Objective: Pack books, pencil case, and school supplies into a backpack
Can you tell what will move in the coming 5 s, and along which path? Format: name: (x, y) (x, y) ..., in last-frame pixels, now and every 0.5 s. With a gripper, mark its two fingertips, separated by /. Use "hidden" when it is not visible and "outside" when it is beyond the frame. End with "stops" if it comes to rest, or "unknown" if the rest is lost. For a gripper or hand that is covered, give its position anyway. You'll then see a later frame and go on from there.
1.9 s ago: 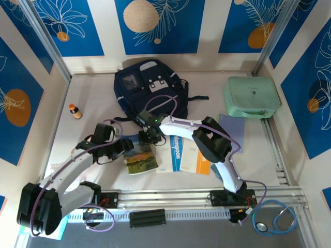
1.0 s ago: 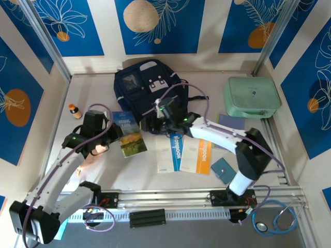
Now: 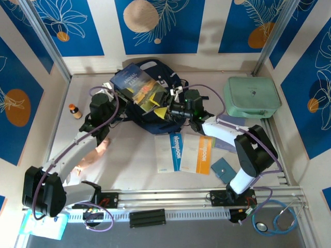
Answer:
book with landscape cover: (138, 88) (139, 90) (143, 94) (183, 98) (209, 105) (211, 109) (212, 110) (206, 112) (190, 113) (172, 103) hidden
navy backpack: (152, 96) (152, 96) (152, 96) (152, 96) (152, 96) (152, 96) (152, 96) (154, 98) (157, 101) stops
left gripper: (131, 93)/(131, 95) (132, 94)/(132, 97) (132, 95)/(131, 107) (156, 104)/(153, 112) (173, 110)/(167, 116) (174, 112)/(168, 118) (172, 112)/(169, 116) (169, 105)/(167, 107) (165, 95)/(164, 97) (165, 95)/(163, 97) (164, 93)/(163, 94)
right gripper: (151, 98)/(154, 111) (149, 97)/(154, 107) (152, 101)/(154, 103) (187, 106)/(188, 109) (210, 113)/(211, 115) (211, 116)/(212, 118) (212, 117)/(213, 119) (208, 120)/(209, 122) (195, 119)/(196, 121) (178, 108)/(179, 110) (166, 101)/(168, 104)

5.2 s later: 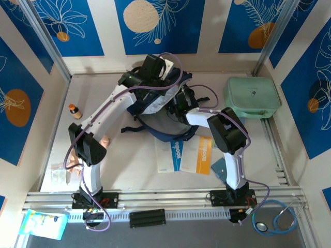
white and blue notebook: (169, 153) (169, 153) (169, 153) (169, 153) (169, 153) (181, 156) (182, 156) (178, 147) (171, 136) (158, 112) (154, 92)
white and orange notebook: (197, 154) (197, 154) (197, 154) (197, 154) (197, 154) (203, 158) stops
purple notebook with green spine: (229, 133) (229, 133) (229, 133) (229, 133) (229, 133) (234, 135) stops
navy backpack: (160, 102) (155, 102) (141, 103) (139, 105) stops
small teal wallet: (224, 171) (224, 171) (224, 171) (224, 171) (224, 171) (230, 172) stops
left gripper: (164, 91)/(162, 93) (156, 91)/(155, 93) (144, 104)/(143, 106) (153, 124)/(151, 130) (157, 139)/(155, 146) (171, 146)/(167, 150) (174, 148)/(170, 153) (171, 142)/(168, 146) (166, 134)/(165, 136) (153, 114)/(153, 116) (149, 96)/(149, 98)
right gripper: (164, 101)/(165, 104) (164, 103)/(169, 111) (177, 118)/(183, 126) (171, 135)/(175, 143) (165, 137)/(173, 145) (177, 143)/(188, 151) (180, 143)/(190, 152) (183, 139)/(192, 147) (185, 134)/(193, 142) (182, 123)/(189, 133) (168, 108)/(171, 119)

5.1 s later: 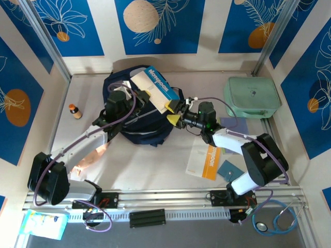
white and blue notebook: (155, 89) (154, 90) (162, 97) (184, 100) (197, 106) (198, 108) (198, 111) (186, 115) (173, 120) (154, 104) hidden
navy backpack: (139, 105) (139, 105) (139, 105) (139, 105) (139, 105) (139, 104) (138, 104) (140, 105) (143, 106) (147, 108) (149, 109)
left gripper: (149, 94)/(149, 96) (149, 94)/(149, 96) (151, 102)/(148, 111) (157, 111)/(153, 118) (160, 120)/(155, 125) (158, 122)/(155, 126) (157, 125)/(155, 126) (153, 116)/(152, 117) (150, 107)/(148, 109) (148, 103)/(147, 105) (147, 100)/(145, 102)
right gripper: (165, 105)/(167, 117) (165, 99)/(167, 109) (171, 103)/(172, 105) (191, 105)/(192, 107) (201, 111)/(202, 113) (201, 113)/(202, 115) (202, 115)/(203, 117) (191, 119)/(192, 121) (180, 122)/(182, 125) (162, 106)/(163, 108) (153, 105)/(154, 108)

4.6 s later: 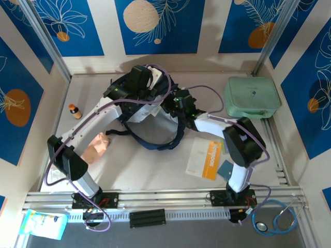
white and orange notebook: (204, 158) (204, 158) (204, 158) (204, 158) (202, 155) (197, 148) (195, 145) (195, 145) (195, 145) (195, 144) (189, 139)
navy backpack: (148, 108) (149, 109) (145, 110) (134, 111) stops
left gripper: (148, 102)/(146, 104) (146, 100)/(145, 101) (144, 103)/(142, 105) (154, 122)/(150, 128) (179, 129)/(174, 135) (189, 134)/(183, 139) (191, 135)/(184, 141) (191, 136)/(184, 143) (189, 135)/(184, 141) (192, 135)/(189, 139) (186, 132)/(185, 134)
right gripper: (159, 103)/(160, 105) (153, 106)/(155, 110) (159, 110)/(166, 120) (187, 129)/(194, 138) (194, 137)/(204, 148) (192, 134)/(203, 146) (194, 132)/(204, 145) (199, 136)/(209, 149) (200, 137)/(210, 149) (198, 135)/(207, 148) (195, 134)/(204, 146)

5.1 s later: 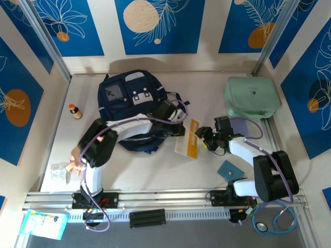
white and orange notebook: (187, 138) (155, 106) (153, 101) (150, 96) (170, 98) (187, 101) (189, 106) (192, 110) (193, 113) hidden hidden
navy backpack: (134, 111) (134, 111) (134, 111) (134, 111) (134, 111) (135, 110) (135, 110) (135, 109) (136, 109) (139, 109) (141, 108)
left gripper: (185, 131)/(184, 133) (153, 106)/(153, 109) (150, 102)/(150, 105) (146, 98)/(146, 101) (152, 109)/(150, 115) (156, 118)/(151, 125) (152, 116)/(149, 120) (148, 113)/(146, 116) (145, 111)/(144, 112) (145, 107)/(143, 109) (145, 104)/(143, 106)
right gripper: (195, 133)/(203, 145) (180, 118)/(183, 130) (171, 112)/(174, 119) (162, 105)/(164, 109) (180, 107)/(181, 109) (194, 108)/(196, 110) (197, 112)/(198, 114) (200, 116)/(201, 118) (193, 116)/(194, 118) (172, 110)/(173, 112) (155, 105)/(156, 108)

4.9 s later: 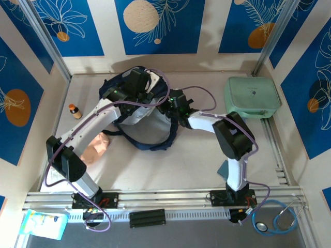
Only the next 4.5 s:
purple notebook with green spine: (235, 136) (235, 136) (235, 136) (235, 136) (235, 136) (231, 137) (222, 138) (212, 139) stops
left gripper: (145, 104)/(143, 106) (144, 103)/(143, 104) (144, 103)/(142, 105) (149, 112)/(147, 115) (163, 123)/(159, 129) (176, 124)/(171, 130) (188, 125)/(183, 131) (197, 127)/(192, 133) (201, 132)/(196, 138) (203, 135)/(197, 141)
right gripper: (156, 104)/(157, 106) (151, 106)/(155, 112) (152, 110)/(159, 120) (173, 116)/(182, 128) (205, 121)/(215, 132) (208, 122)/(220, 137) (204, 122)/(216, 140) (199, 124)/(210, 141) (206, 128)/(219, 144) (207, 131)/(220, 147)

